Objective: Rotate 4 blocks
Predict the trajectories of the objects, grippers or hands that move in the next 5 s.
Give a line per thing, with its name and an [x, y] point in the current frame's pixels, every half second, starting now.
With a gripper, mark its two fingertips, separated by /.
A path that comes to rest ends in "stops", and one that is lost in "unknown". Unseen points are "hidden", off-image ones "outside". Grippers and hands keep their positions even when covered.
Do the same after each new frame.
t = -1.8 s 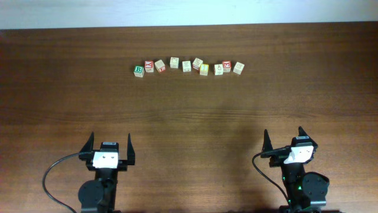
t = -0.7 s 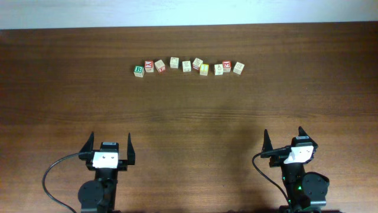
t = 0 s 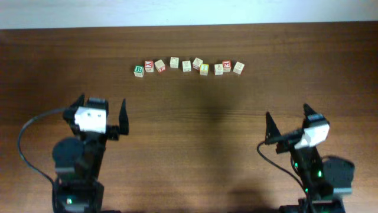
cream picture block: [219, 69] [219, 69] [219, 69] hidden hidden hidden hidden hidden [235, 125] stops
left gripper: [83, 94]/[124, 99] [97, 70]/[123, 83] [111, 46]/[123, 68] [117, 37]/[122, 62] stops
right gripper: [268, 112]/[305, 104] [252, 91]/[279, 88] [236, 71]/[252, 72] [222, 67]/[234, 68] [213, 72]/[225, 72] [216, 73]/[227, 73] [222, 76]/[233, 76] [221, 67]/[233, 68] [220, 58]/[233, 59] [218, 63]/[232, 64] [219, 64]/[230, 66]

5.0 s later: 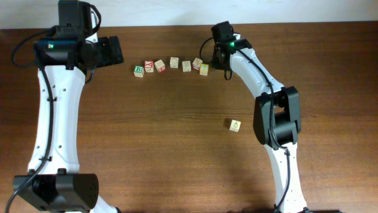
yellow-topped wooden block: [204, 70] [204, 70] [204, 70] [204, 70] [204, 70] hidden hidden hidden [213, 132] stops
right gripper: [219, 64]/[230, 66] [218, 93]/[229, 94] [215, 110]/[227, 110] [206, 77]/[218, 78] [200, 61]/[212, 63] [199, 70]/[210, 71] [200, 73]/[210, 74] [203, 97]/[214, 97] [207, 120]/[218, 120] [205, 125]/[218, 125] [202, 124]/[213, 124]

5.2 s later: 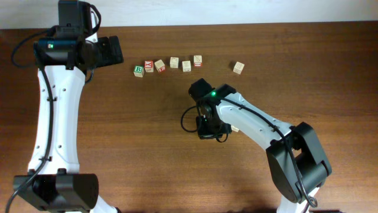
right gripper: [204, 135]/[209, 135] [213, 134]/[217, 134] [239, 111]/[243, 111] [237, 115]/[241, 116] [235, 119]/[239, 120] [235, 119]/[239, 120] [242, 113]/[246, 114] [236, 71]/[246, 72] [225, 57]/[240, 59] [230, 66]/[245, 69] [232, 65]/[244, 69]

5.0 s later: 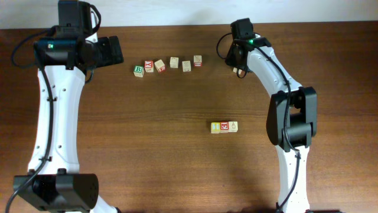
blue H wooden block: [239, 68] [240, 70] [247, 113] [248, 121] [248, 122] [247, 124] [244, 125] [239, 129] stops
right gripper: [232, 65]/[244, 69] [234, 68]/[245, 72] [242, 105]/[258, 105] [260, 86]/[270, 86] [255, 102]/[263, 102] [251, 117]/[256, 118] [246, 124]/[250, 124] [242, 127]/[246, 127] [240, 125]/[245, 126] [241, 127]/[245, 128] [241, 128]/[245, 129]

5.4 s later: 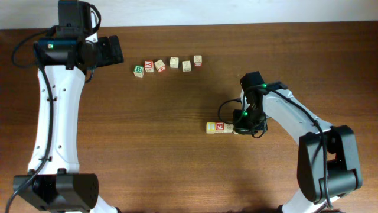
left gripper: [117, 37]/[122, 62] [117, 37]/[123, 62] [117, 39]/[122, 63] [139, 63]/[142, 79] [181, 102]/[181, 107] [194, 117]/[194, 120] [198, 121]/[198, 124] [201, 123]/[201, 126] stops
right gripper: [242, 130]/[245, 130] [239, 129]/[243, 129] [242, 116]/[244, 118] [247, 106]/[248, 109] [247, 119]/[247, 122] [245, 120]/[245, 123] [243, 123]/[243, 126] [243, 125]/[243, 128] [243, 127]/[243, 130] stops

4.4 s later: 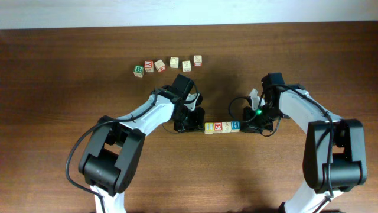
red-topped wooden block: [218, 127] [217, 127] [217, 127] [216, 126] [211, 125] [209, 125] [207, 126] stops
cream picture block: [227, 127] [226, 127] [226, 127] [225, 126] [220, 124] [215, 123] [210, 123] [206, 123] stops
blue H wooden block: [235, 126] [235, 126] [235, 126] [234, 125] [229, 123] [222, 121] [215, 120] [208, 119] stops
left gripper: [204, 125]/[204, 128] [203, 124]/[203, 127] [203, 124]/[203, 127] [202, 124]/[202, 127] [198, 124]/[198, 127] [198, 124]/[198, 127] [198, 124]/[198, 127] [198, 125]/[198, 128] [198, 125]/[198, 128] [198, 125]/[198, 128] [187, 120]/[187, 122]
right gripper: [241, 127]/[241, 130] [240, 127]/[240, 130] [239, 124]/[239, 127] [239, 122]/[239, 125] [234, 120]/[234, 122] [226, 117]/[227, 120] [218, 116]/[219, 119] [210, 114]/[211, 117] stops

